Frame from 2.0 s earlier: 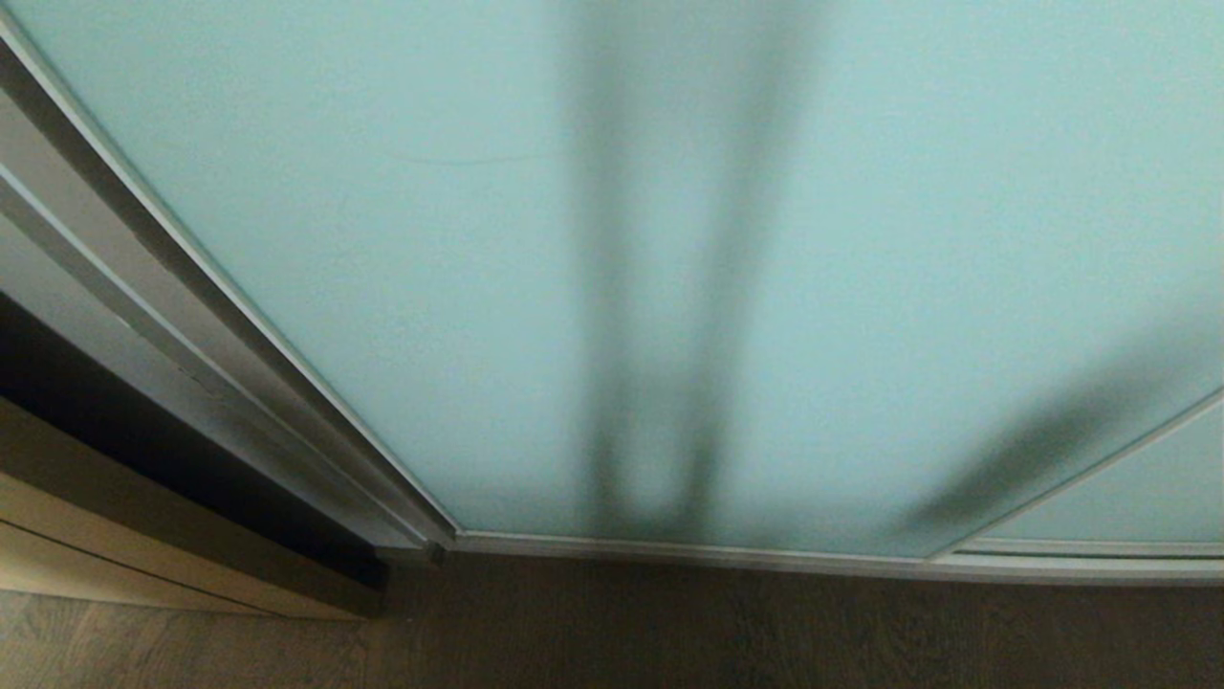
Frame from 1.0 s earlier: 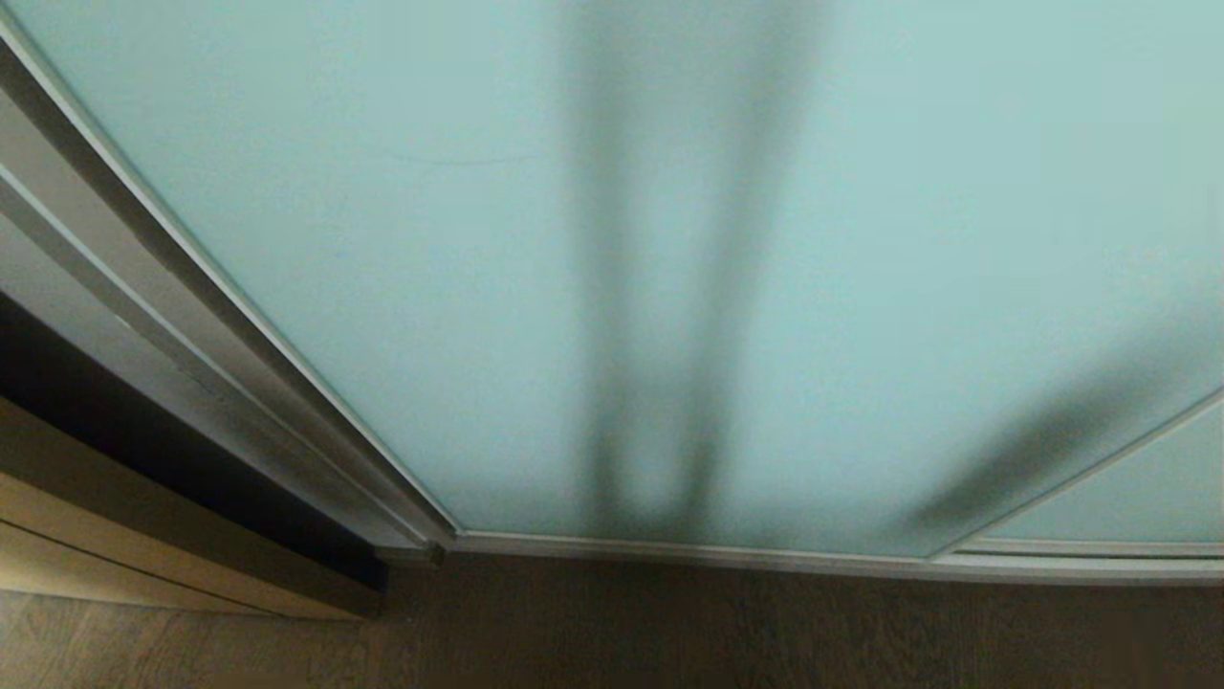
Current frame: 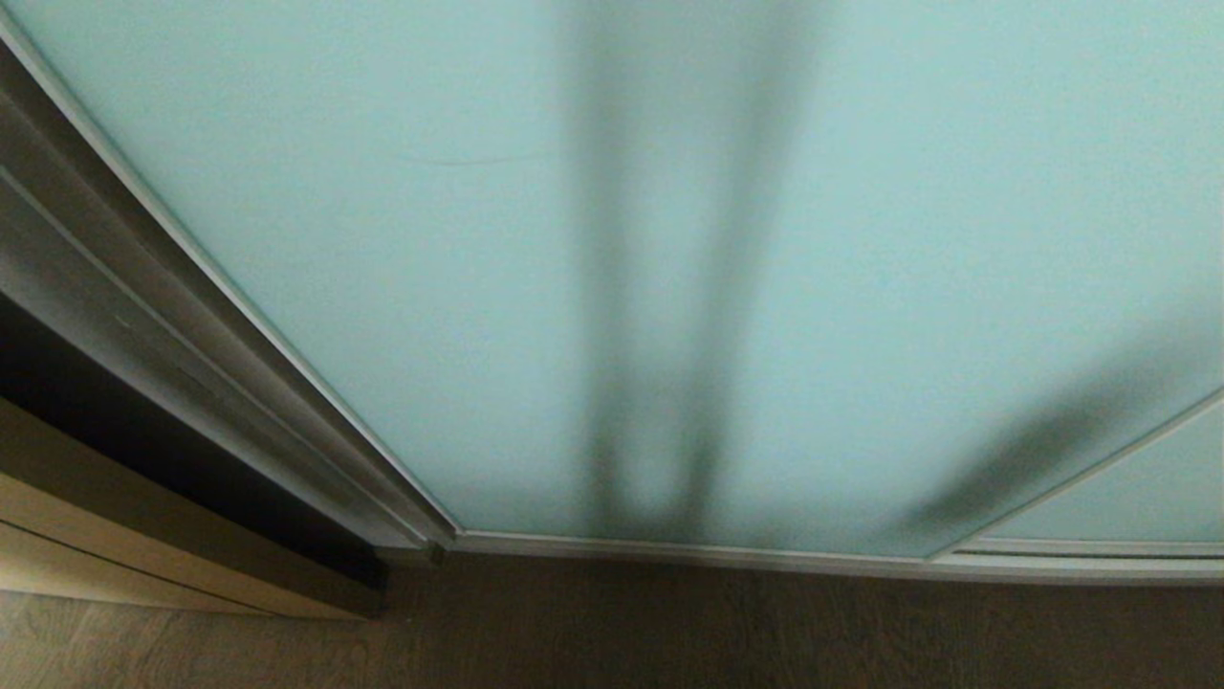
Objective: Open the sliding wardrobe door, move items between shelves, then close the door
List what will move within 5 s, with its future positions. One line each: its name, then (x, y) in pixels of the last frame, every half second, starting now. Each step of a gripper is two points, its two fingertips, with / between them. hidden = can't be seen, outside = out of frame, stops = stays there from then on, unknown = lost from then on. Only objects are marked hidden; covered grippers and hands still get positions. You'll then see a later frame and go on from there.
frosted glass sliding door: (692, 249) (692, 249) (692, 249) (692, 249) (693, 249) (702, 249) (724, 251) (768, 256) (827, 262) (899, 271) (984, 300)
robot's left gripper: outside outside outside outside outside (14, 15)/(16, 15) (113, 30)/(116, 29) outside (347, 10)/(349, 10) (523, 57)/(525, 57) (675, 112)/(677, 112)

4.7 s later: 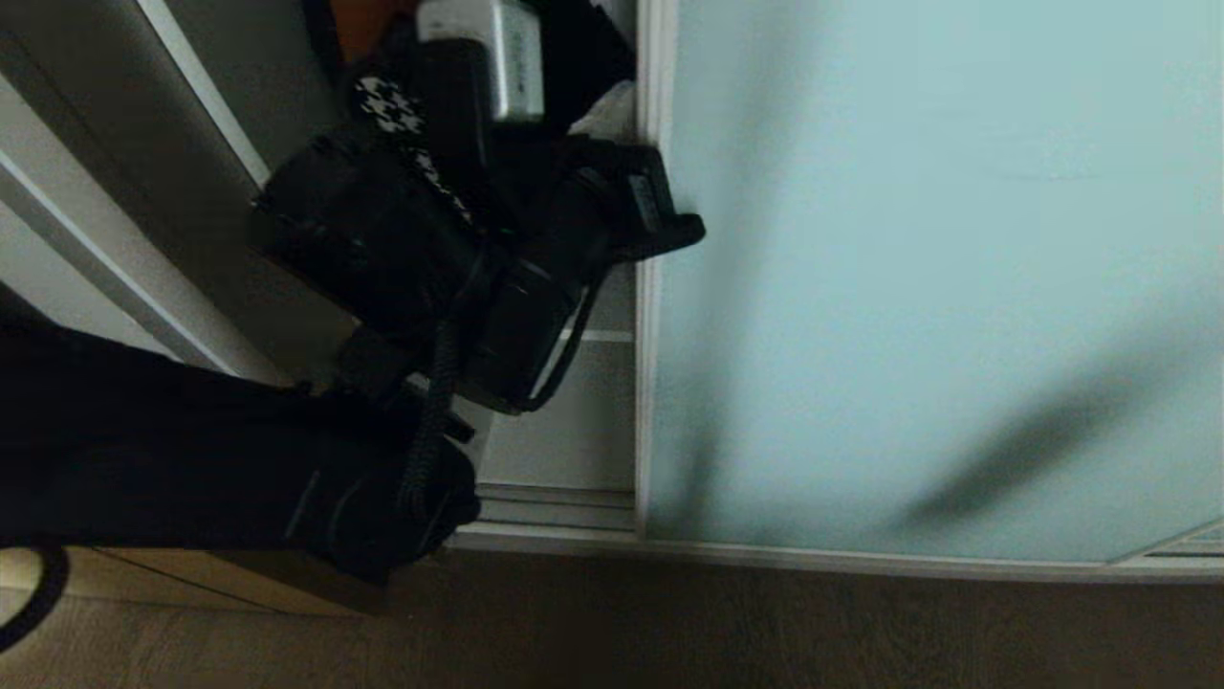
frosted glass sliding door: (937, 276) (1025, 322) (1076, 397) (1102, 457) (1119, 490) (1131, 508) (1139, 514) stops
robot's left gripper: (609, 91)/(611, 91) (658, 92)/(660, 91) (398, 111)/(400, 111) (55, 266)/(58, 266) outside outside outside outside stops

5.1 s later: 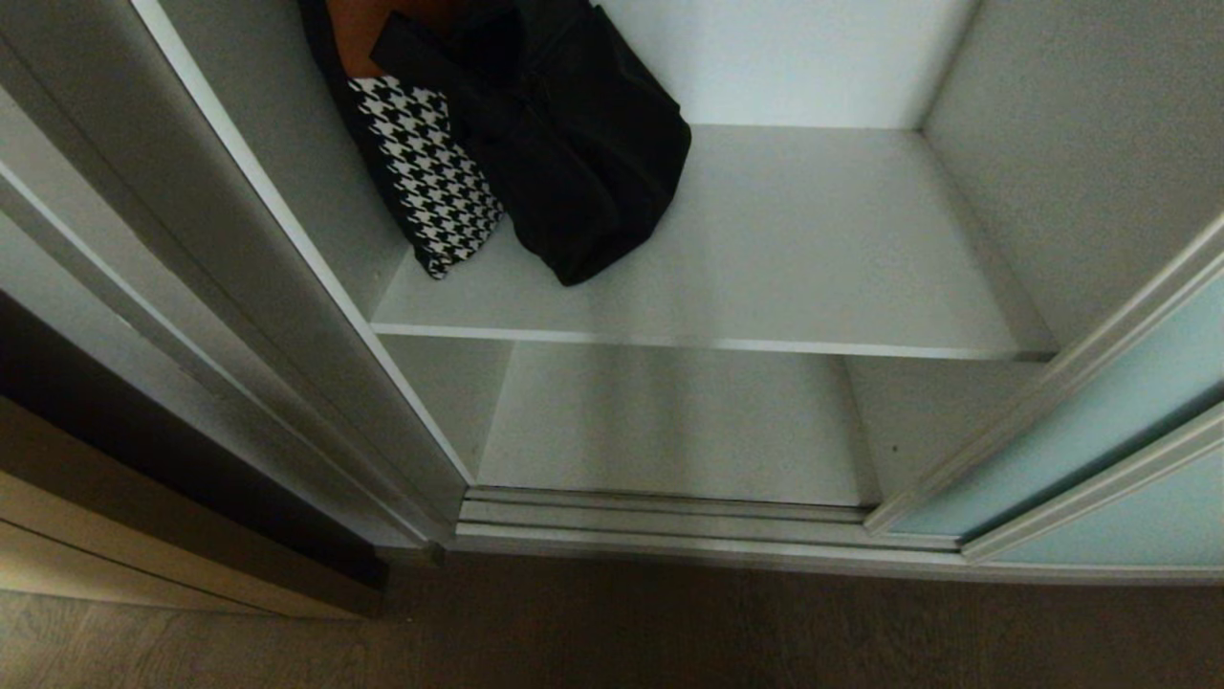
robot's left gripper: outside outside outside outside (113, 253)/(114, 254) (401, 200)/(420, 200) (431, 144)/(502, 126) (472, 140)/(562, 116) (450, 112)/(551, 91) (386, 60)/(494, 33) (399, 83)/(501, 56)

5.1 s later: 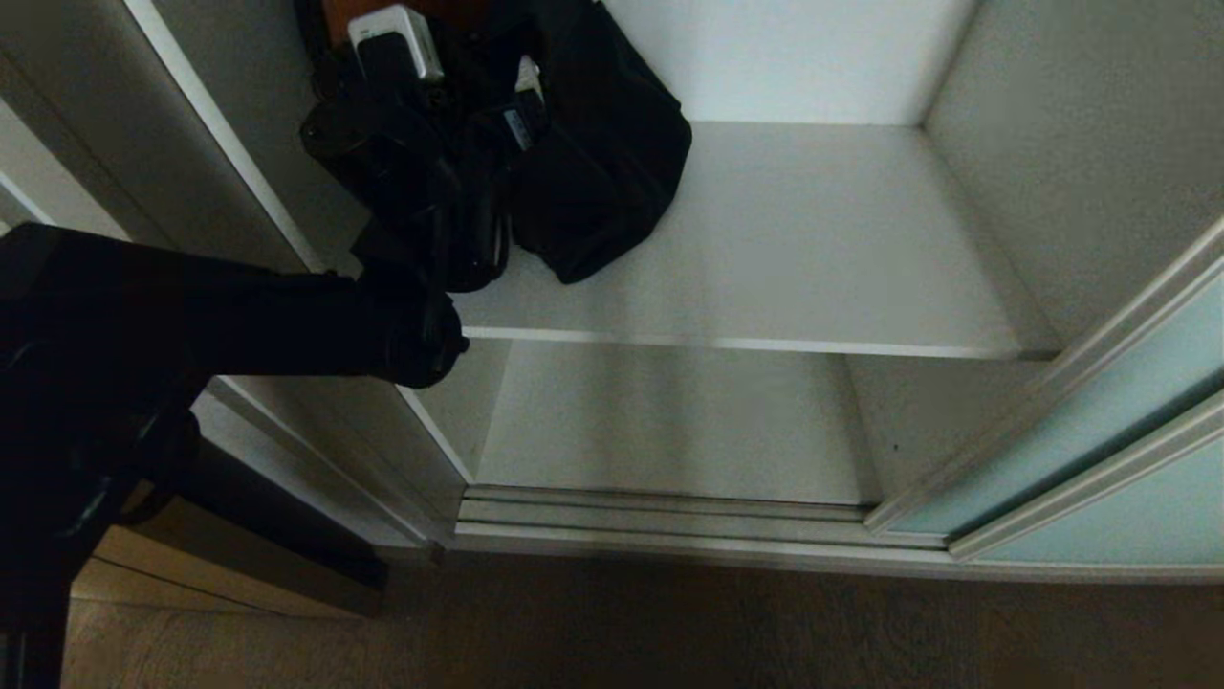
black fabric bag: (560, 126) (569, 128) (575, 129) (580, 130) (586, 130) (588, 132) (586, 138) (582, 151) (578, 165) (515, 196) (444, 234)
robot's left gripper: (418, 84)/(520, 59) (458, 81)/(560, 55) (461, 73)/(562, 44) (483, 95)/(581, 71) (527, 102)/(570, 92) (543, 81)/(555, 77) (541, 28)/(555, 24) (547, 4)/(563, 1) outside outside (283, 45)/(305, 46)

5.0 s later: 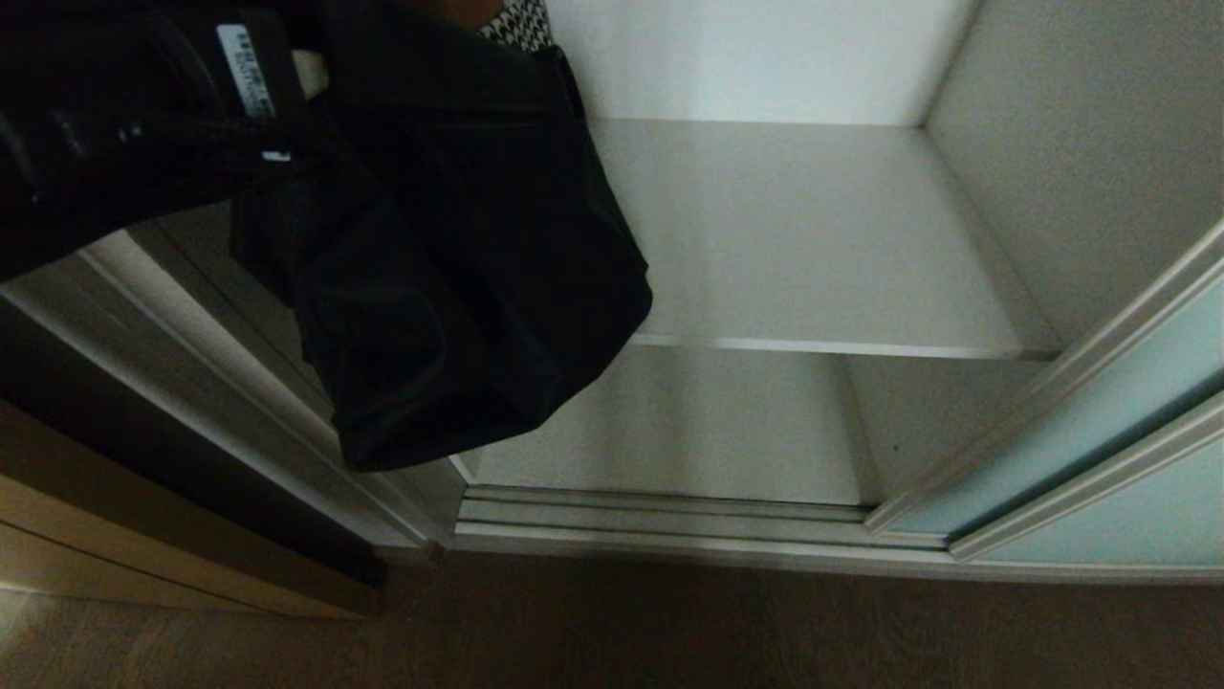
black fabric bag: (444, 234) (350, 279) (257, 324) (181, 382) (175, 414) (172, 407) (175, 433) (176, 482) (156, 554) (165, 599) (204, 626)
robot's left gripper: (283, 45)/(305, 46) (163, 65)/(188, 66) (14, 8)/(40, 10) outside outside outside outside outside outside outside outside

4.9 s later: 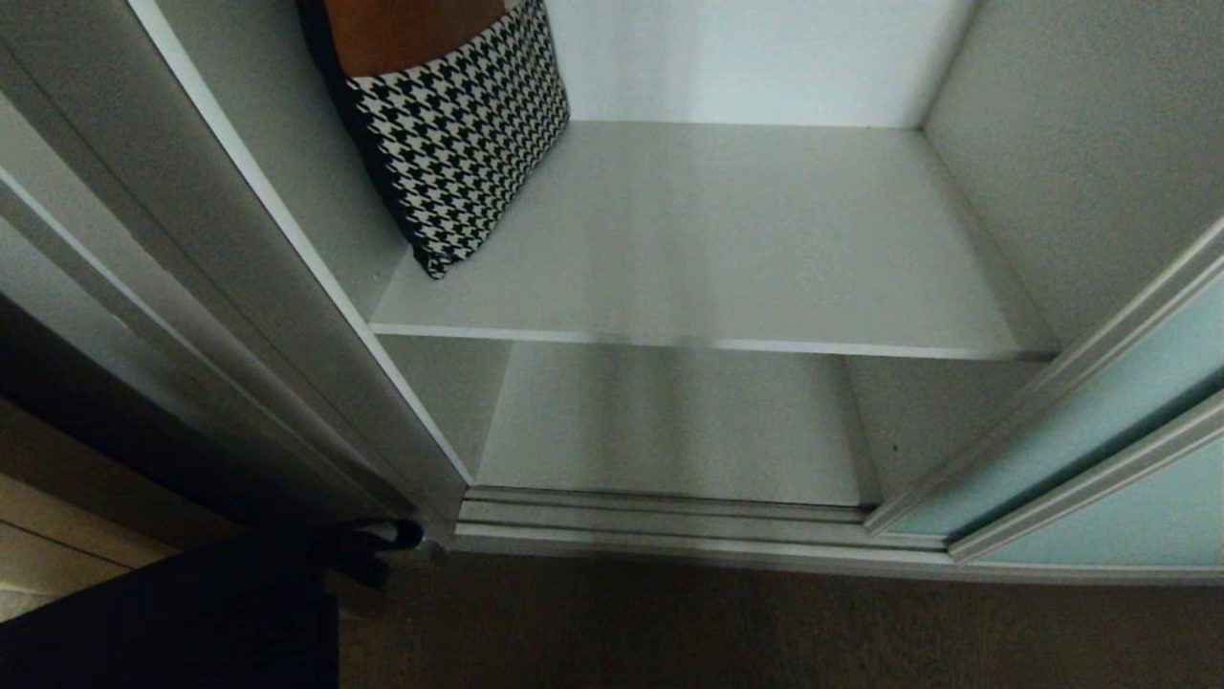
frosted glass sliding door: (1134, 511) (1134, 511) (1134, 511) (1134, 511) (1134, 511) (1134, 504) (1136, 497) (1136, 484) (1136, 477) stops
black fabric bag: (201, 624) (226, 640) (325, 653) (347, 656) (348, 656) (344, 651) (341, 644) (336, 635) (328, 628) stops

